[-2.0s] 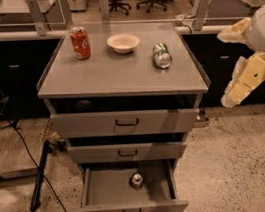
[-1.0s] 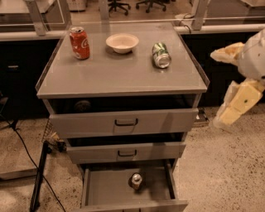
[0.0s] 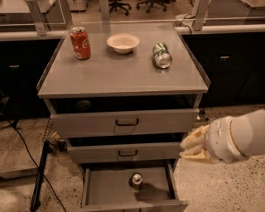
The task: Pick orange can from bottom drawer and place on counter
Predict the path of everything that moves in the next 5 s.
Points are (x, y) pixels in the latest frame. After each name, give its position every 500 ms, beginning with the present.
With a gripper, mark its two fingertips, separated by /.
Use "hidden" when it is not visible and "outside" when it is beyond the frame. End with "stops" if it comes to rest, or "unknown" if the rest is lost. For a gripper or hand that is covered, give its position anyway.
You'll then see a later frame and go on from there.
robot gripper: (180, 155)/(181, 145) (180, 154)/(180, 149) (179, 155)/(179, 150) (173, 165)/(174, 160) (168, 174)/(169, 170) (163, 183)/(164, 179) (157, 185)/(159, 181) (153, 184)/(154, 180) (147, 183)/(148, 179) (147, 183)/(148, 180) (145, 184)/(146, 181)

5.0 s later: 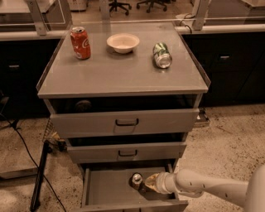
robot gripper: (145, 184)/(146, 181) (144, 185)/(145, 181) (142, 185)/(143, 182) (138, 188)/(142, 177) (135, 190)/(141, 173) (133, 191)/(140, 171) (133, 188)/(138, 174) (134, 188)/(138, 174) (134, 188)/(138, 173) (134, 186)/(138, 170) (135, 183)/(139, 166)

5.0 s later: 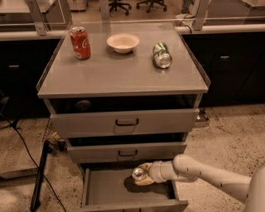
orange can: (139, 176) (141, 169) (145, 161) (145, 148) (146, 135) (145, 127) (146, 114) (147, 112) (146, 104) (150, 84) (149, 65)
robot gripper: (135, 183)/(139, 166) (137, 175)/(142, 159) (140, 166)/(145, 149) (140, 155)/(146, 135) (140, 143)/(146, 122) (140, 134)/(147, 112) (141, 118)/(149, 98) (142, 115)/(150, 95) (141, 106)/(151, 87) (145, 85)/(154, 66) (143, 66)/(153, 48)

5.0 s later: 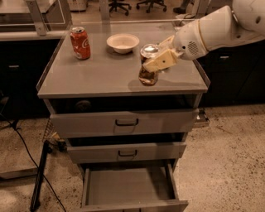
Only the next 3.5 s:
orange can: (149, 65) (143, 61) (140, 62) (139, 64) (139, 66) stops
robot gripper: (143, 66)/(153, 48) (138, 62)/(147, 45) (134, 63)/(144, 46) (134, 65)/(143, 49) (133, 67)/(143, 51) (132, 69)/(142, 53) (132, 70)/(142, 53) (133, 72)/(144, 55)

